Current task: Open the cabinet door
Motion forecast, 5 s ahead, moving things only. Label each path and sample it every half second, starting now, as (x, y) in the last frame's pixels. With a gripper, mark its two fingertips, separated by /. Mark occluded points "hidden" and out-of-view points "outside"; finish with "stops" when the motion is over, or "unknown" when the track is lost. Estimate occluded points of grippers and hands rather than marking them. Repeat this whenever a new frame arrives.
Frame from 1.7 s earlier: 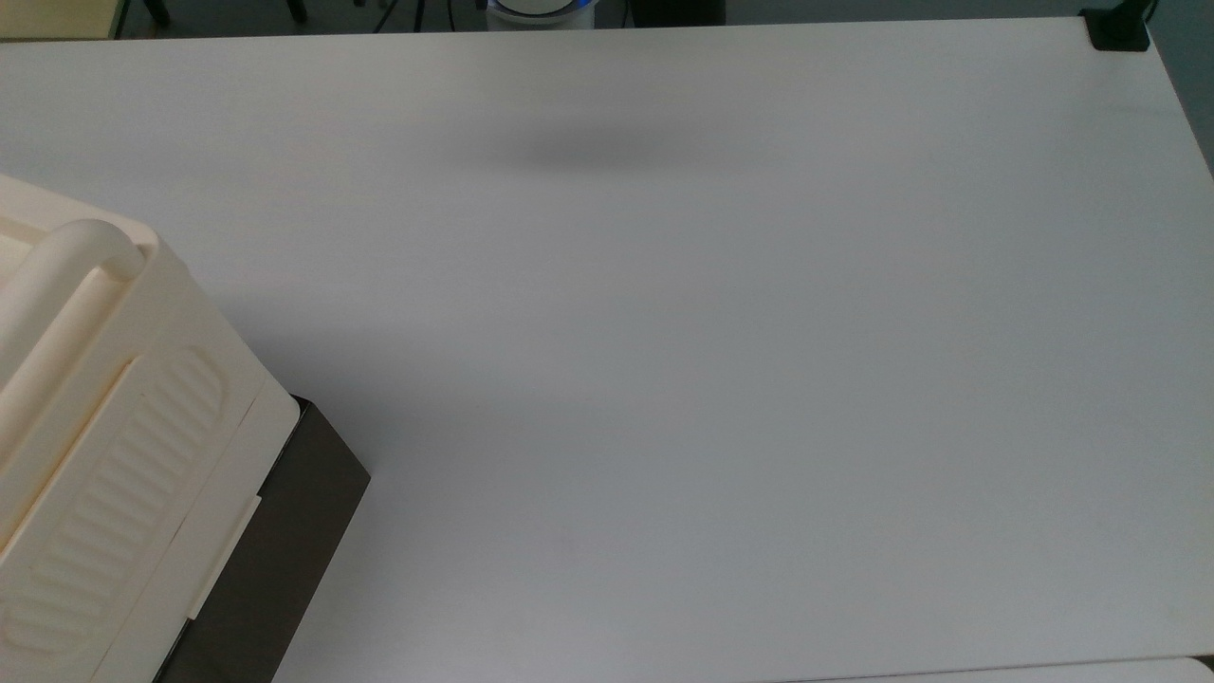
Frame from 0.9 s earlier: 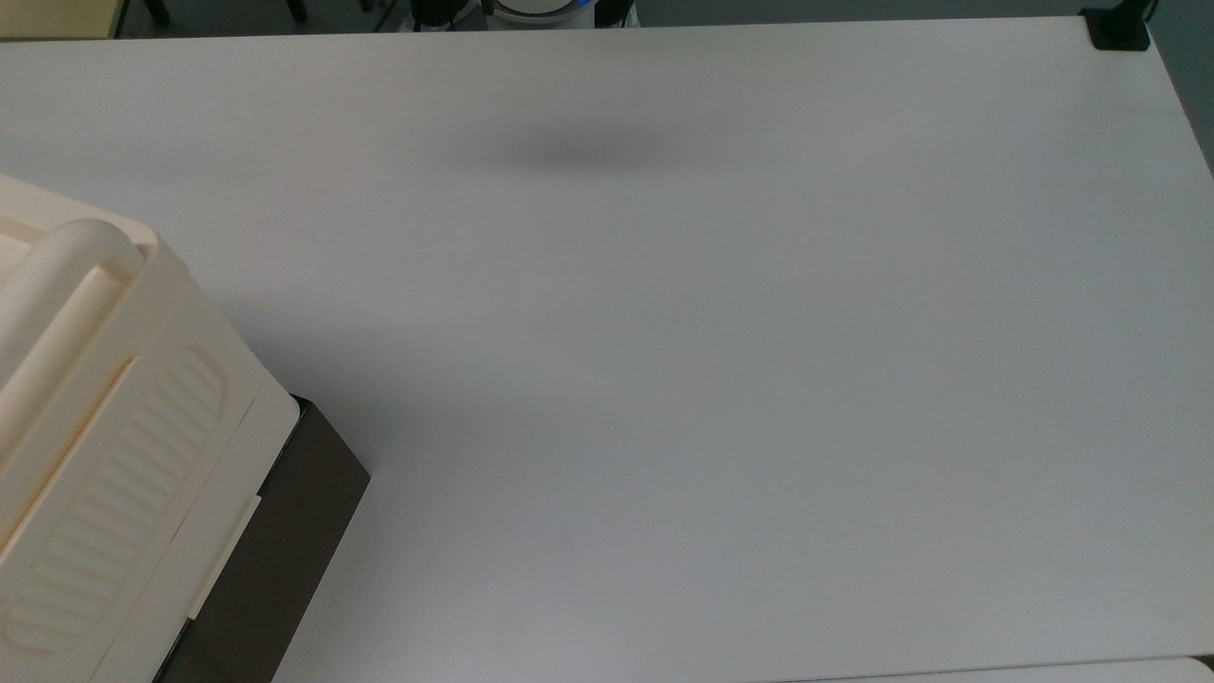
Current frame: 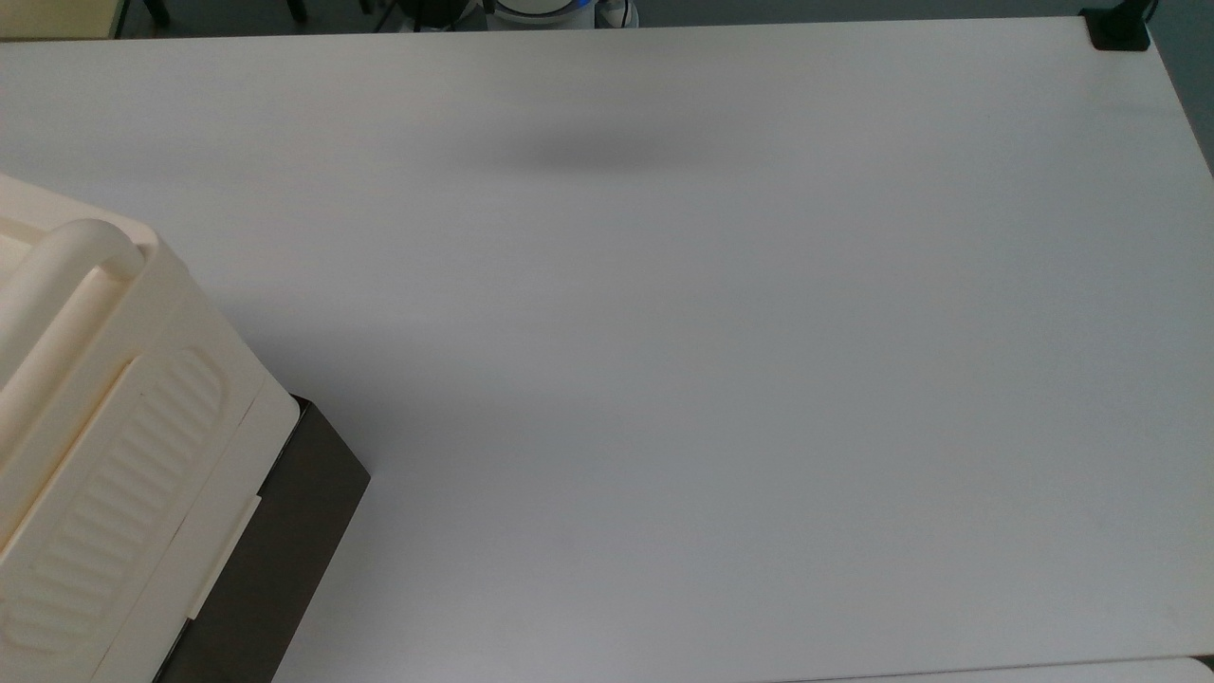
black two-finger gripper: (366, 11)/(489, 11) (330, 18)/(421, 22) (312, 46)/(388, 48) (292, 82)/(359, 82) (252, 148)/(326, 152) (198, 194)/(274, 206) (145, 219)/(219, 237) (123, 230)/(199, 251) (119, 243)/(195, 266) (134, 253)/(184, 267) (154, 260)/(174, 266)

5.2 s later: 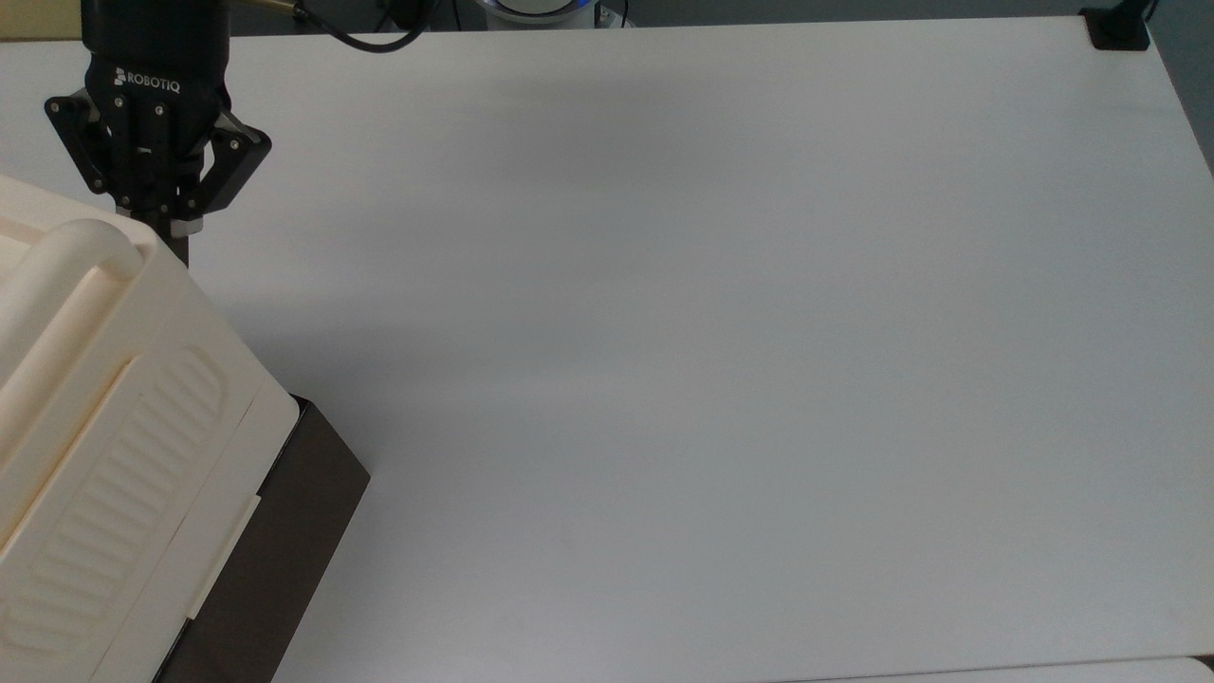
cream plastic cabinet door: hidden (87, 239) (95, 216) (99, 173) (96, 134) (87, 110) (78, 97) (72, 91) (45, 74) (14, 60) (0, 56)
black two-finger gripper: (154, 260)/(174, 266) (178, 228)/(198, 234) (194, 179)/(215, 185) (144, 89)/(216, 102) outside outside outside outside outside outside outside

